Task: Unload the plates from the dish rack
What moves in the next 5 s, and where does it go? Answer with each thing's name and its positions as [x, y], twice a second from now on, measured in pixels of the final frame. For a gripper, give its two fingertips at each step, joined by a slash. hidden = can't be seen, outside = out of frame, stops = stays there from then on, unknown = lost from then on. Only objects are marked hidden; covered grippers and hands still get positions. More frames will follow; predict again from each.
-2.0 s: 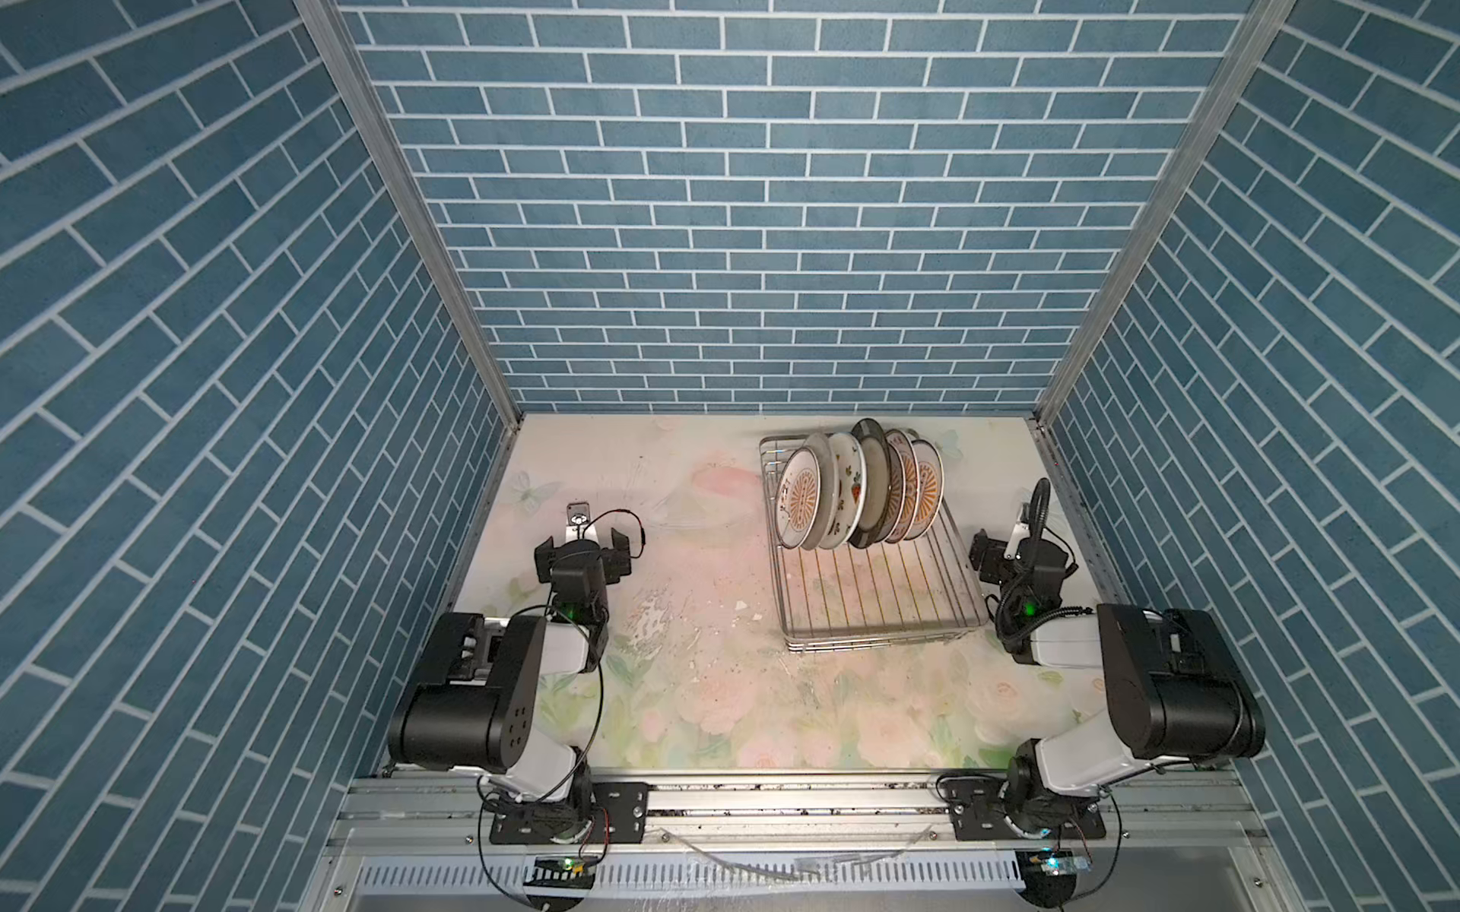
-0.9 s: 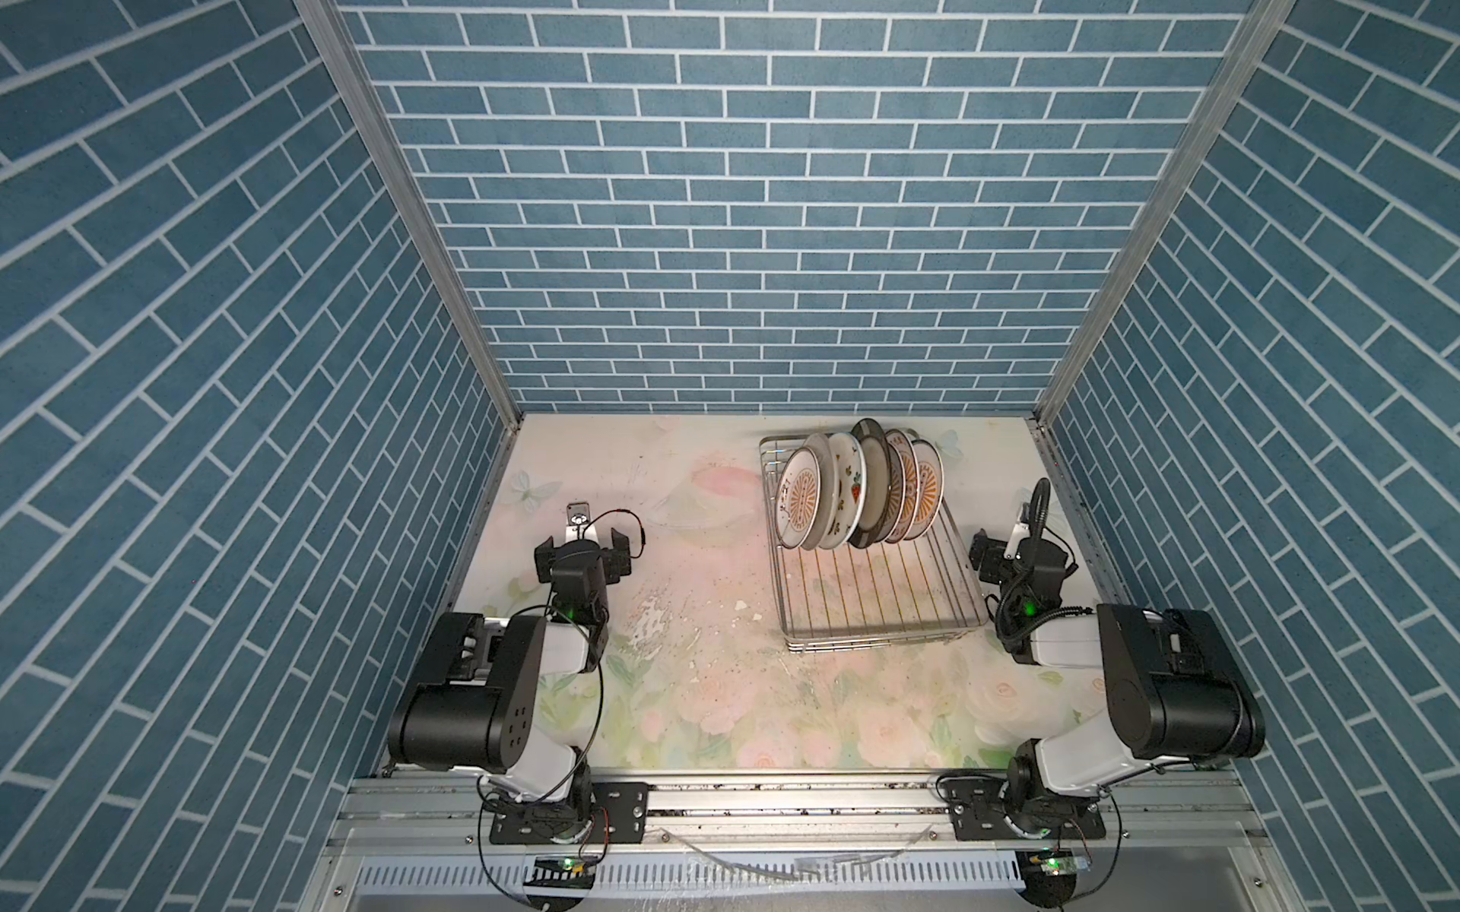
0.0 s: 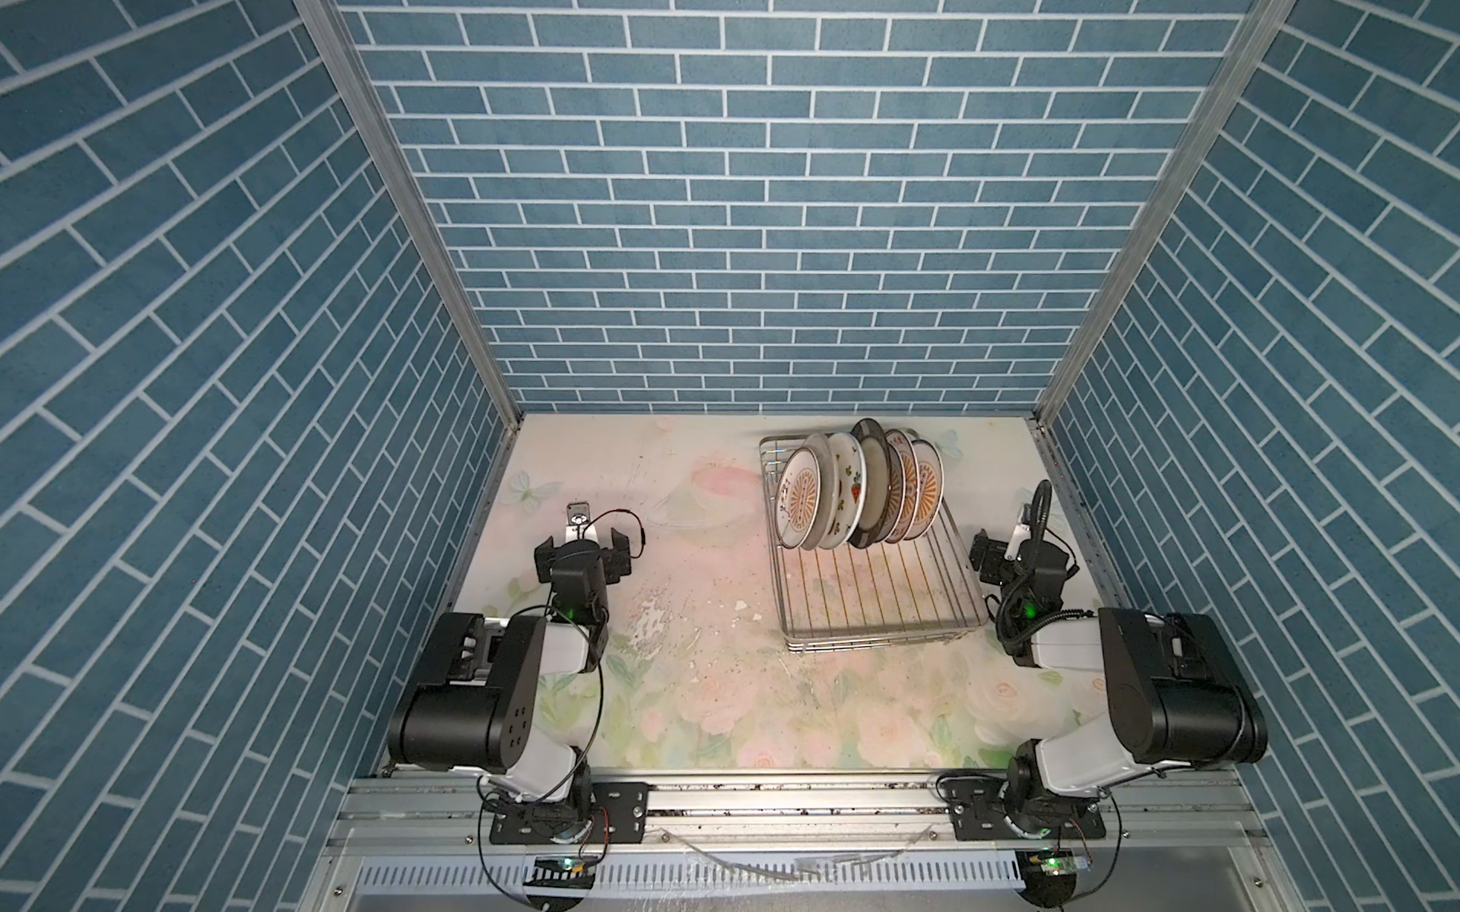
robot's left gripper: [554, 538]/[611, 532] [542, 515]/[605, 507] [603, 502]/[639, 493] [665, 527]/[686, 530] [737, 543]/[773, 562] [751, 546]/[795, 563] [745, 536]/[791, 550] [745, 537]/[792, 550] [747, 543]/[793, 554] [748, 545]/[794, 554] [736, 539]/[784, 547]
robot's right gripper: [984, 533]/[1042, 546] [996, 522]/[1057, 534] [997, 510]/[1043, 529] [953, 528]/[982, 536] [906, 502]/[948, 506] [894, 480]/[943, 484] [879, 458]/[906, 458] [879, 451]/[892, 451] stops

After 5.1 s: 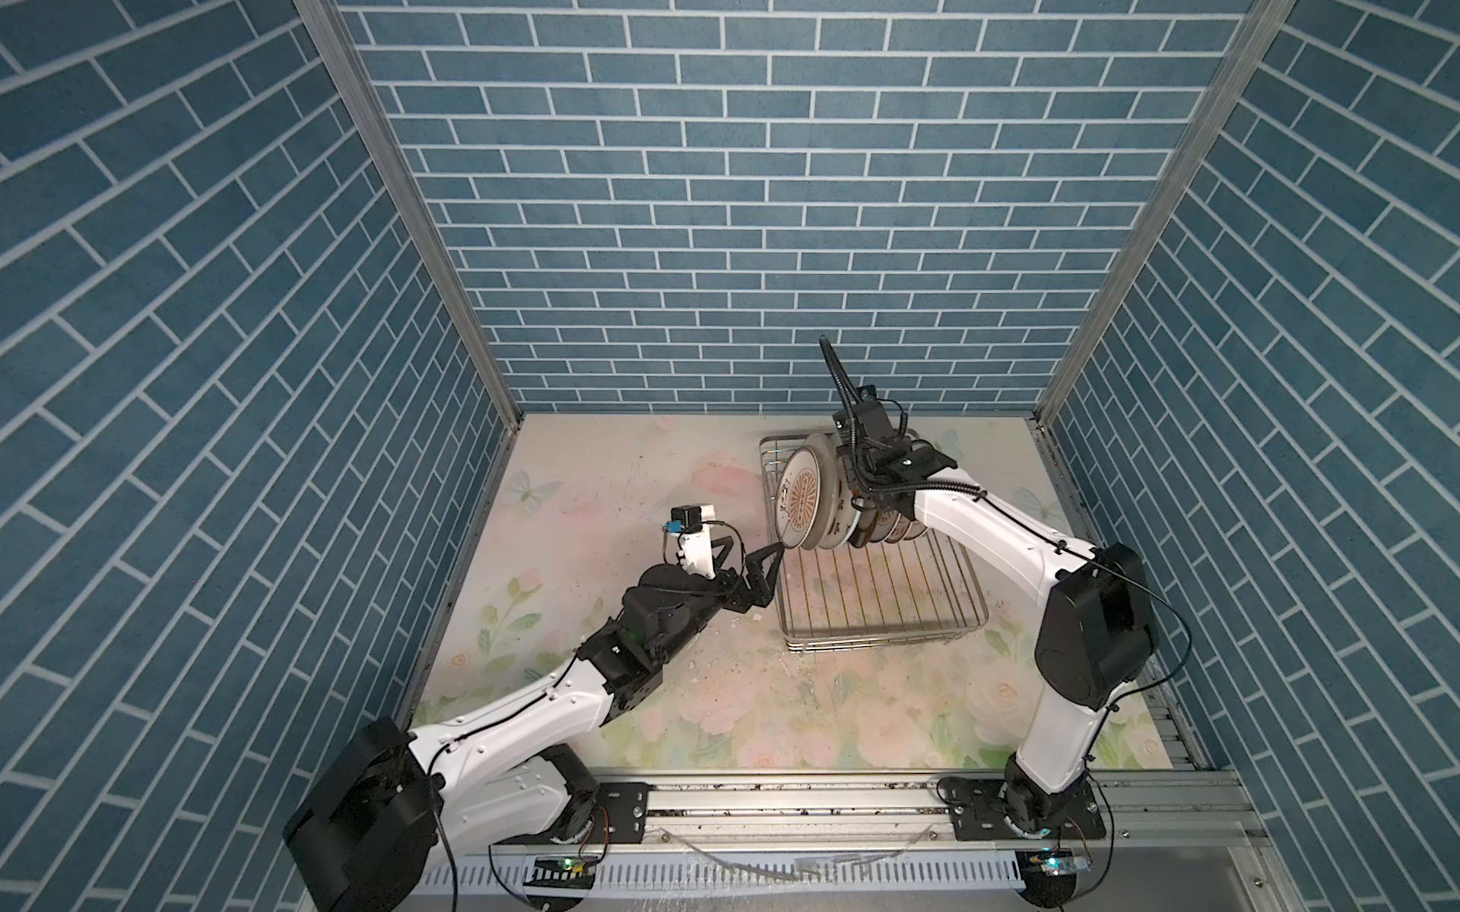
cream plate with dark striped rim: [874, 481] [874, 481] [876, 462] [891, 449] [912, 449] [889, 471] [865, 493] [843, 511] [830, 514] stops
robot's left gripper: [734, 540]/[782, 547] [731, 541]/[780, 547] [729, 542]/[777, 549] [729, 542]/[777, 549] [734, 542]/[781, 552] [743, 542]/[787, 555] [748, 542]/[788, 559] [750, 549]/[785, 565] [750, 549]/[771, 557] [771, 550]/[789, 553] [785, 540]/[796, 542]
robot's right gripper: [879, 450]/[885, 449] [878, 450]/[884, 449] [888, 436]/[895, 435] [910, 423]/[917, 421] [940, 420]/[948, 419] [959, 452]/[967, 451] [922, 471]/[929, 469] [889, 468]/[893, 467] [877, 477]/[880, 476] stops

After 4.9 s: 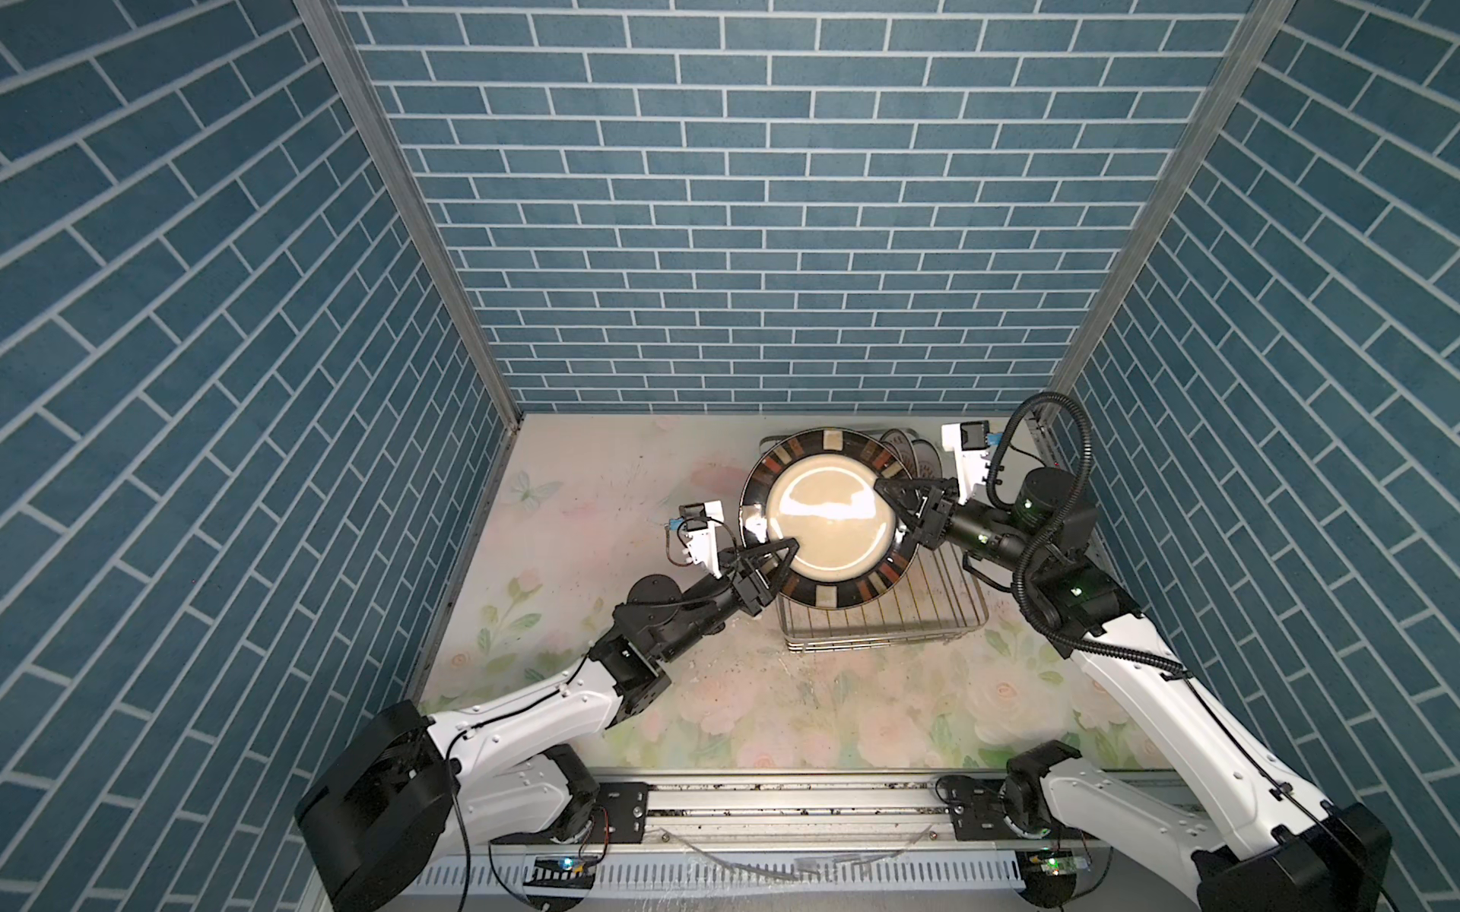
cream plate with dark striped rim: [830, 520] [828, 515] [826, 515] [828, 524] [780, 529] [733, 533] [687, 543] [651, 542] [637, 545] [633, 541] [630, 536]
robot's left gripper: [783, 541]/[797, 544] [788, 538]/[792, 539] [786, 538]/[790, 538] [787, 547]/[791, 547] [758, 560]/[761, 558] [713, 569]/[716, 566] [658, 571]/[661, 568] [632, 576]/[634, 571] [616, 579]/[618, 573] stops
robot's right gripper: [878, 481]/[881, 480] [876, 480]/[879, 479] [872, 480]/[876, 479] [858, 481]/[875, 479] [855, 480]/[873, 478] [815, 490]/[840, 480] [754, 525]/[797, 493] [710, 516]/[755, 482] [687, 518]/[730, 487] [673, 519]/[716, 490] [667, 521]/[710, 496]

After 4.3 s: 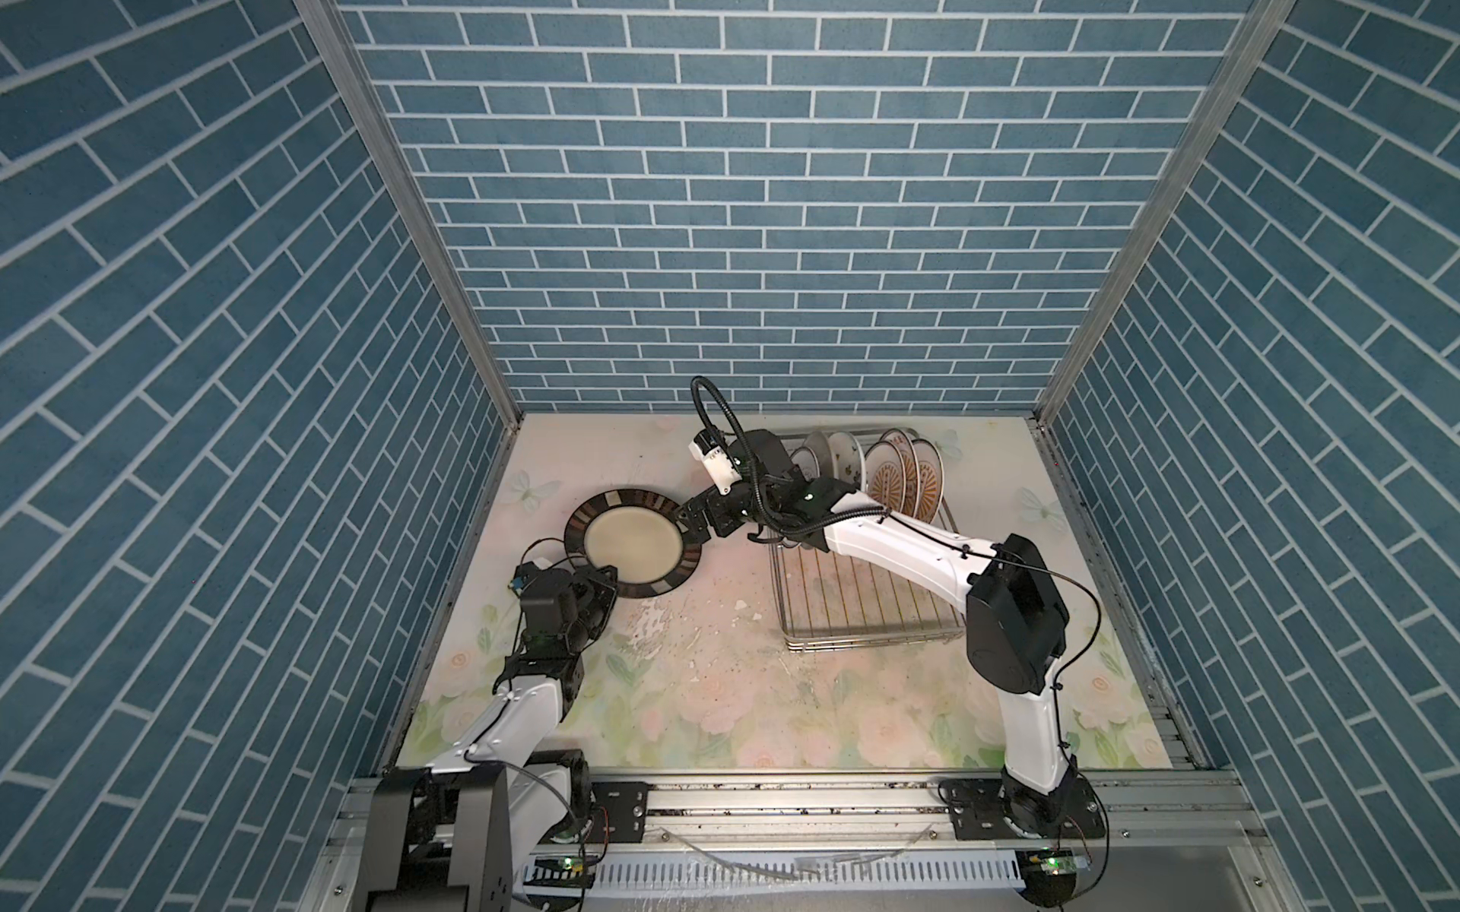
robot's left gripper: [612, 573]/[614, 567] [610, 571]/[612, 565] [609, 561]/[611, 556] [603, 559]/[607, 548] [603, 560]/[610, 542] [601, 561]/[612, 537] [588, 560]/[608, 521] [559, 557]/[586, 512] [553, 547]/[589, 508] [658, 548]/[703, 544] [727, 563]/[769, 581]
robot's right gripper: [676, 515]/[719, 486] [666, 517]/[710, 491] [666, 529]/[709, 504] [655, 513]/[698, 489] [655, 520]/[698, 496] [656, 521]/[698, 497] [656, 521]/[699, 497] [659, 527]/[702, 500] [658, 532]/[705, 492] [732, 529]/[787, 488] [808, 535]/[870, 502]

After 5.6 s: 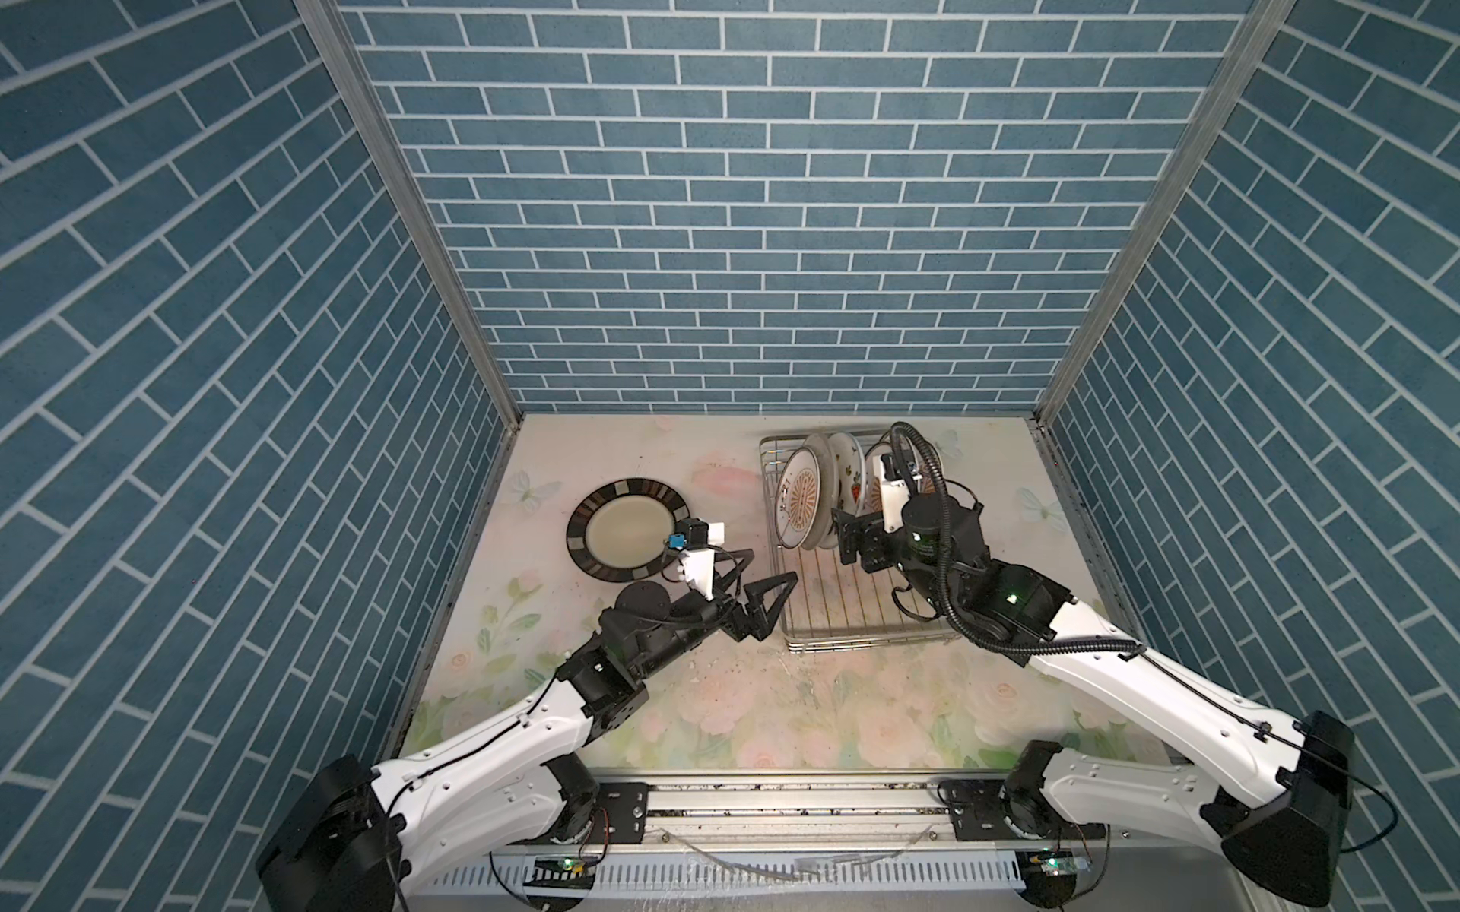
white plate with watermelon pattern: [844, 490] [844, 490] [844, 490] [844, 490] [844, 490] [844, 490] [844, 490] [844, 486] [849, 481] [862, 488] [876, 496]
robot's left gripper: [755, 554]/[796, 577] [759, 533]/[807, 549] [761, 525]/[812, 541] [761, 524]/[812, 538] [757, 521]/[809, 534] [753, 526]/[806, 538] [749, 530]/[802, 541] stops
robot's right gripper: [836, 510]/[896, 495] [850, 481]/[895, 475] [848, 477]/[875, 473] [852, 472]/[871, 470] [857, 467]/[869, 466] [855, 463]/[864, 462] [853, 461]/[860, 461] [853, 456]/[860, 455] [864, 448]/[872, 447] [886, 453]/[894, 451] [904, 465]/[912, 463]

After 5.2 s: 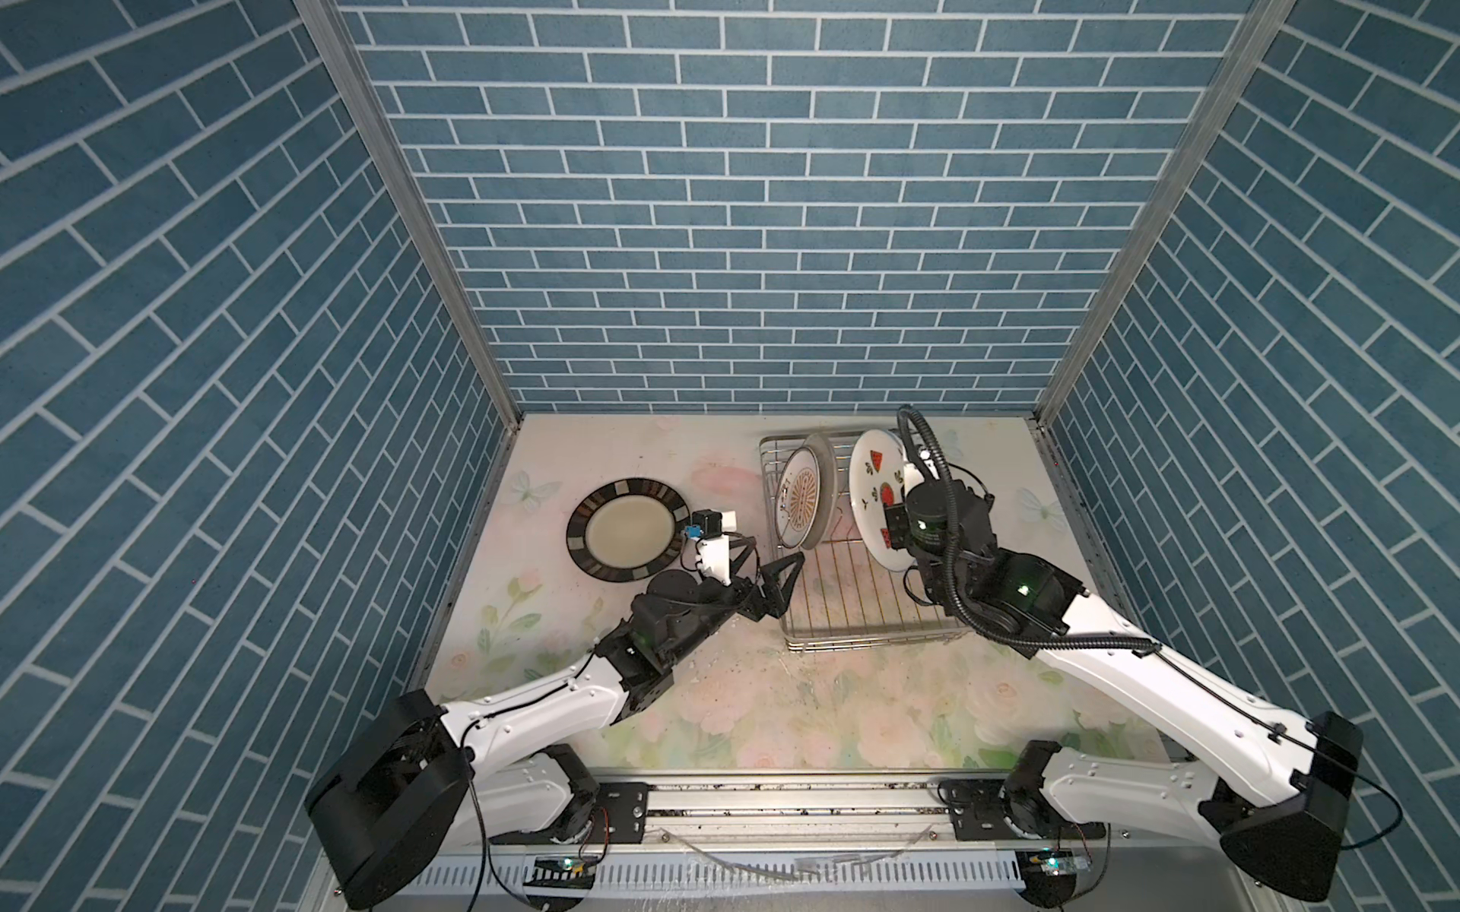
white plate with watermelon pattern: [883, 499] [862, 529] [828, 554] [824, 549] [819, 538] [817, 536] [817, 541] [813, 557] [796, 555] [766, 549] [730, 534]
robot's left gripper: [757, 541]/[803, 557] [771, 544]/[811, 564] [764, 554]/[803, 569] [779, 560]/[793, 562] [773, 560]/[779, 559] [769, 563]/[774, 562] [769, 565]/[772, 564] [763, 577]/[766, 576] [749, 575]/[752, 573] [718, 571]/[720, 569] [688, 562]/[691, 559]
robot's right gripper: [911, 475]/[920, 473] [901, 500]/[908, 497] [867, 515]/[873, 512] [863, 511]/[869, 509] [857, 494]/[862, 493] [846, 492]/[857, 489] [834, 511]/[859, 505] [820, 515]/[864, 504] [844, 499]/[893, 489] [817, 527]/[860, 500] [766, 556]/[804, 516]

